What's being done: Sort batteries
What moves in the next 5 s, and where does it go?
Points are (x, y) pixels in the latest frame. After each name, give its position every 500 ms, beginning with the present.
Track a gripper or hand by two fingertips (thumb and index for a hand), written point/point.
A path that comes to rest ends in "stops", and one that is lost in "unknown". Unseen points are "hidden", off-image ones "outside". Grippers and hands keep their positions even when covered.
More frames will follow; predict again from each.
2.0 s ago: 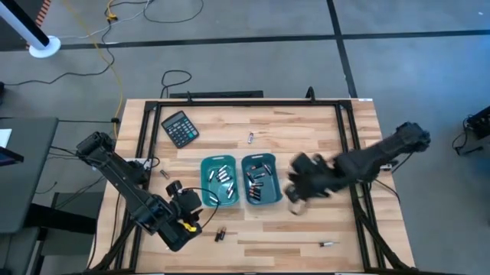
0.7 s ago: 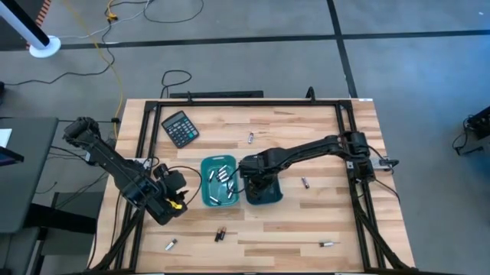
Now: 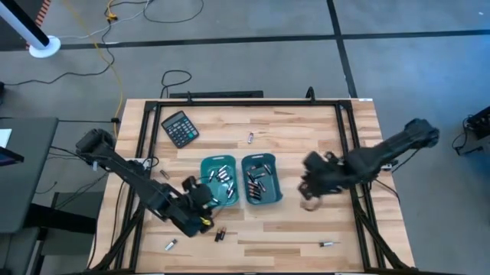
robot's left gripper: (214, 197)/(217, 205) (222, 219)/(227, 226) (213, 233)/(220, 238) (209, 230)/(216, 235) (211, 228)/(217, 233) (214, 230)/(221, 234) (214, 229)/(220, 234) (211, 229)/(217, 233) (210, 234)/(212, 235) (209, 224)/(210, 225) (257, 183)/(258, 185)
robot's right gripper: (300, 177)/(305, 173) (315, 195)/(317, 190) (318, 201)/(320, 196) (318, 202)/(320, 197) stops

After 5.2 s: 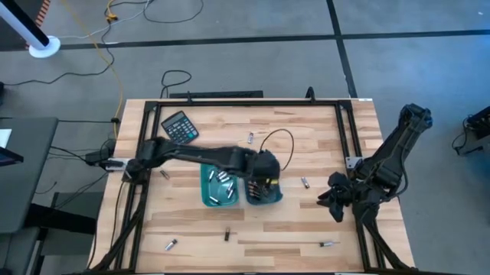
robot's left gripper: (266, 174)/(267, 176) (261, 174)/(262, 175) (261, 173)/(262, 176) (261, 172)/(263, 178) (271, 161)/(273, 167) (255, 144)/(258, 149) (228, 146)/(231, 149) (226, 131)/(229, 133) (249, 125)/(254, 131) (247, 127)/(255, 131) (245, 132)/(253, 136)
robot's right gripper: (317, 204)/(318, 199) (310, 198)/(313, 195) (307, 194)/(311, 191) (307, 192)/(311, 189) (314, 190)/(316, 186) (315, 186)/(316, 183) (314, 186)/(316, 183) (311, 177)/(314, 174) (310, 169)/(313, 168) stops

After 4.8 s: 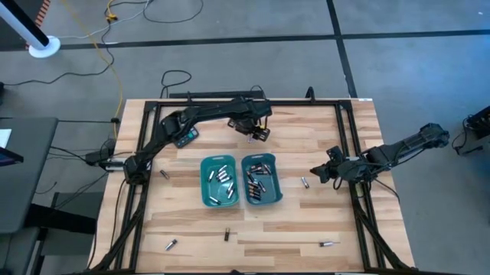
silver battery: (250, 137) (240, 137) (228, 139) (223, 133) hidden hidden hidden hidden hidden hidden hidden
robot's left gripper: (248, 133)/(256, 136) (240, 136)/(246, 139) (230, 135)/(235, 139) (226, 122)/(231, 127) (212, 124)/(215, 129) (222, 124)/(225, 129) (229, 111)/(232, 117) (247, 105)/(249, 111) (242, 112)/(244, 117) (234, 117)/(236, 122) (237, 117)/(239, 121)

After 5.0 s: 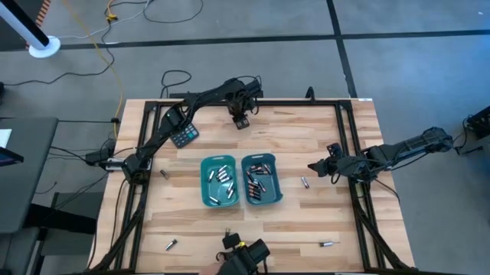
robot's left gripper: (237, 117)/(239, 121) (237, 116)/(239, 120) (235, 112)/(239, 120) (246, 114)/(249, 121) (239, 120)/(241, 123) (241, 122)/(241, 122) (235, 127)/(235, 127) (238, 125)/(238, 125) (231, 140)/(231, 140) (205, 150)/(205, 150) (201, 154)/(201, 154)
robot's right gripper: (307, 166)/(310, 165) (307, 166)/(310, 165) (307, 166)/(310, 165) (307, 166)/(310, 165) (307, 166)/(310, 165) (306, 165)/(309, 165) (306, 165)/(309, 165) (305, 162)/(308, 162) (284, 142)/(287, 139) (248, 124)/(253, 119) (241, 120)/(247, 114)

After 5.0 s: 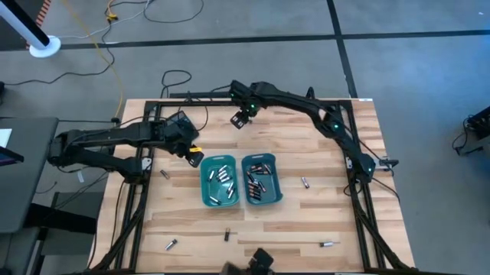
silver battery: (248, 121) hidden hidden hidden hidden (257, 125) (266, 126) (276, 129) (287, 136) (296, 142) (305, 147)
hand on the right: outside outside outside (273, 271)/(277, 264) outside (283, 271)/(288, 264) (288, 270)/(293, 263) (291, 270)/(296, 262) outside outside outside
robot's left gripper: (201, 154)/(201, 154) (201, 154)/(201, 154) (201, 154)/(201, 154) (202, 155)/(202, 155) (203, 155)/(203, 155) (204, 154)/(204, 154) (205, 154)/(205, 154) (205, 153)/(205, 153) (206, 151)/(206, 151) (210, 140)/(210, 140) (212, 126)/(212, 126)
robot's right gripper: (241, 120)/(247, 114) (244, 121)/(248, 116) (246, 123)/(248, 118) (257, 124)/(258, 122) (262, 115)/(263, 114) (252, 117)/(257, 112) (254, 125)/(258, 119) (274, 125)/(279, 120) (276, 103)/(281, 98) (307, 129)/(312, 127) (314, 140)/(320, 141)

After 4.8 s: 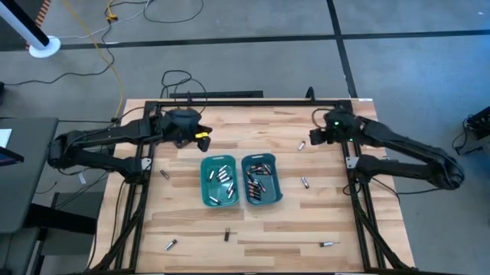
silver battery: (302, 145) (309, 150) (314, 153) hidden hidden hidden hidden hidden (211, 190) stops
robot's left gripper: (213, 129)/(213, 129) (210, 117)/(210, 117) (206, 104)/(206, 104) (203, 100)/(203, 100) (208, 104)/(208, 104) (209, 113)/(209, 113) (196, 124)/(196, 124) (182, 136)/(182, 136) (181, 138)/(181, 138) (181, 137)/(184, 143) (175, 149)/(176, 155)
robot's right gripper: (308, 135)/(314, 135) (310, 147)/(317, 148) (311, 154)/(319, 155) (313, 154)/(313, 154) (308, 143)/(309, 143) (266, 133)/(266, 133) (233, 173)/(233, 172) (217, 180)/(218, 178) (216, 182)/(219, 176) (232, 163)/(235, 156) (278, 182)/(282, 177)

